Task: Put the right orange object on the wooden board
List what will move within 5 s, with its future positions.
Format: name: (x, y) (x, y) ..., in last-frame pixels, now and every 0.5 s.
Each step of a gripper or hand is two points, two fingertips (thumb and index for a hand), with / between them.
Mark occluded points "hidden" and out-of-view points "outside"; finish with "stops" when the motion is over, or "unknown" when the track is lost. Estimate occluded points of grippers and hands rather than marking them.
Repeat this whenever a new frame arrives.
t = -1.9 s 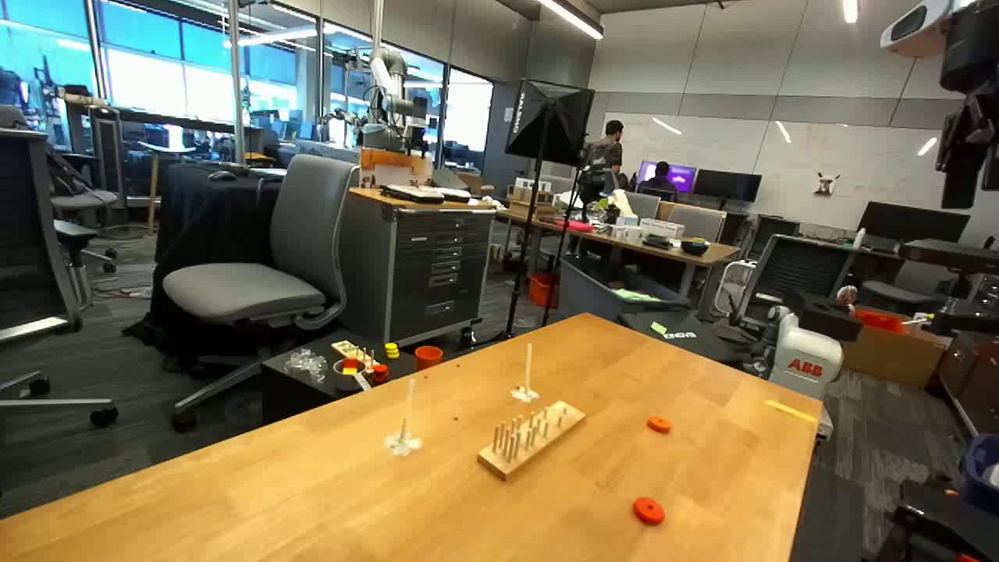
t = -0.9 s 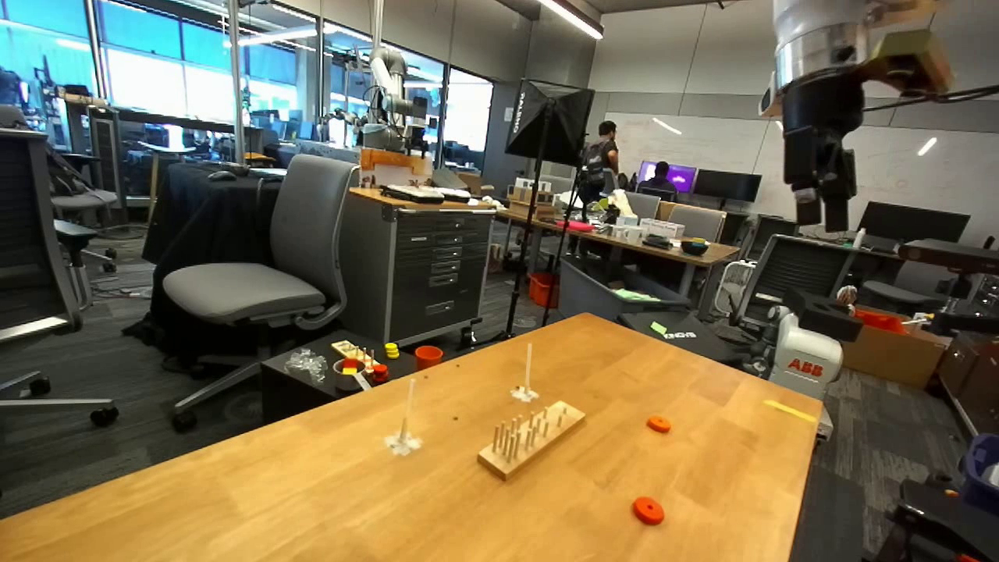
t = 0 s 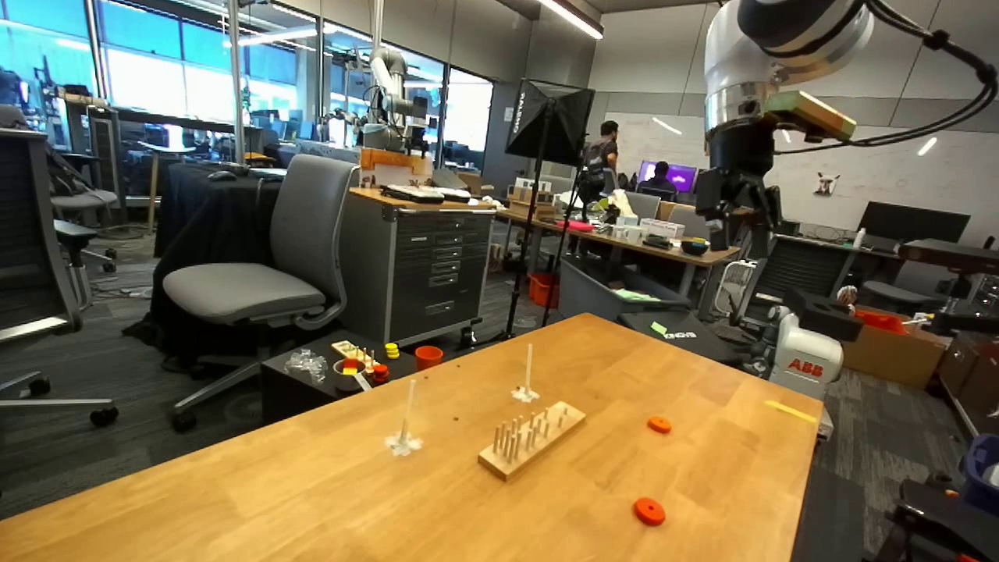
gripper: (761, 258)/(723, 252) (662, 276)/(619, 257) (659, 288)/(615, 277) (684, 336)/(637, 339) (692, 339)/(647, 349) (701, 340)/(658, 355) (700, 356)/(657, 370) (676, 367)/(633, 374) (663, 389)/(621, 390) (663, 393)/(622, 394) (664, 402)/(622, 403)

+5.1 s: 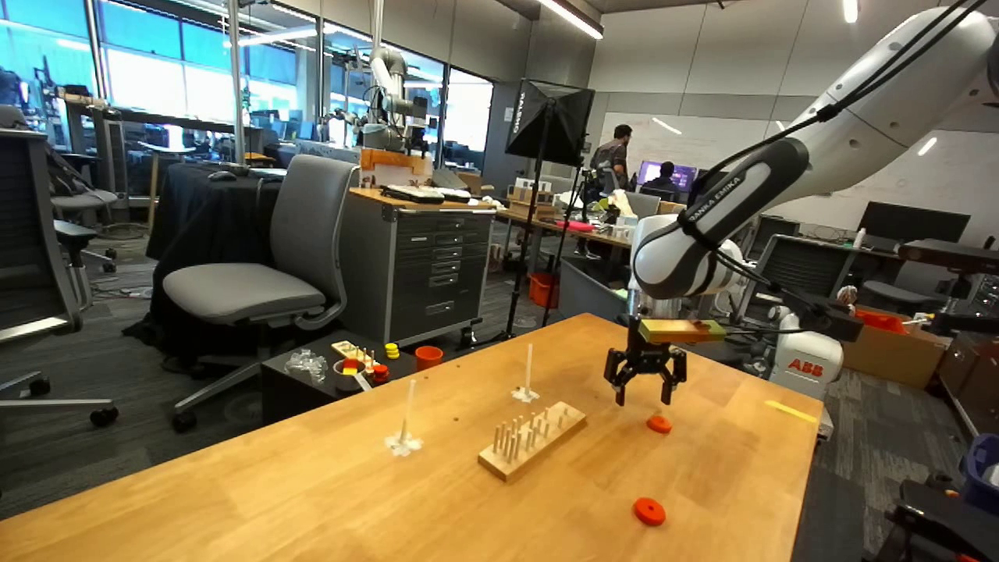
small orange disc: (659, 425) (659, 425) (659, 425) (664, 425) (669, 426) (660, 421) (641, 412) (621, 403) (595, 391) (575, 397) (564, 409)
human hand: outside outside outside outside outside outside outside (982, 356)/(940, 357) (967, 366)/(929, 362) (965, 385)/(926, 378) (971, 391)/(928, 384)
gripper: (664, 403)/(622, 405) (664, 412)/(622, 414) (667, 414)/(625, 417) (688, 420)/(646, 423) (694, 427)/(658, 430) (685, 426)/(667, 427) (672, 420)/(654, 420) (638, 409)/(617, 409) (604, 394)/(581, 393) (586, 397)/(562, 398) (576, 414)/(553, 416)

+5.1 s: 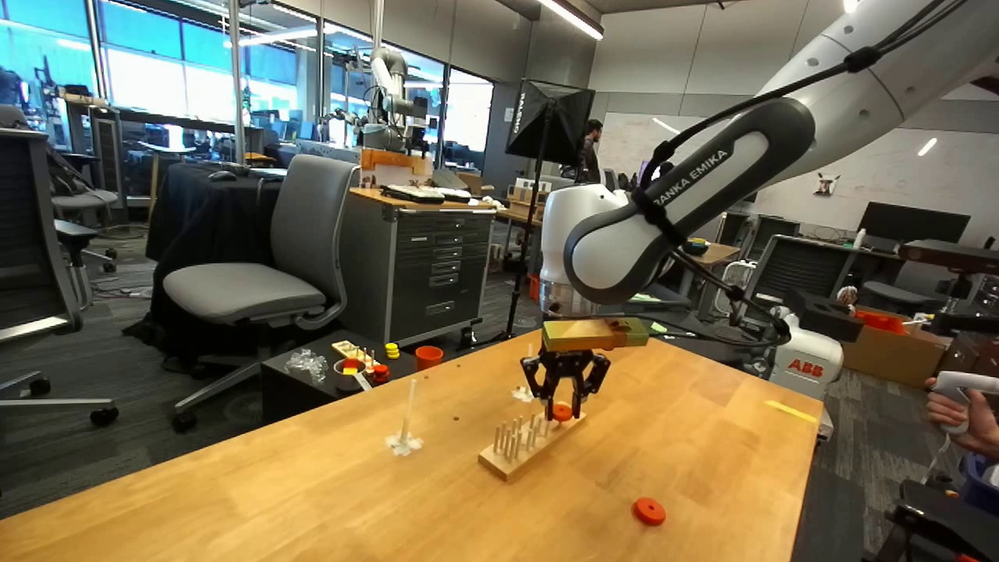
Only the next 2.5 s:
human hand: (972, 390)/(929, 384) (980, 392)/(935, 386) (977, 395)/(935, 389) (987, 369)/(947, 360) (984, 345)/(946, 337) (965, 328)/(927, 323)
gripper: (574, 415)/(550, 418) (572, 417)/(549, 420) (574, 417)/(551, 420) (577, 423)/(548, 427) (586, 402)/(536, 408) (586, 367)/(537, 367)

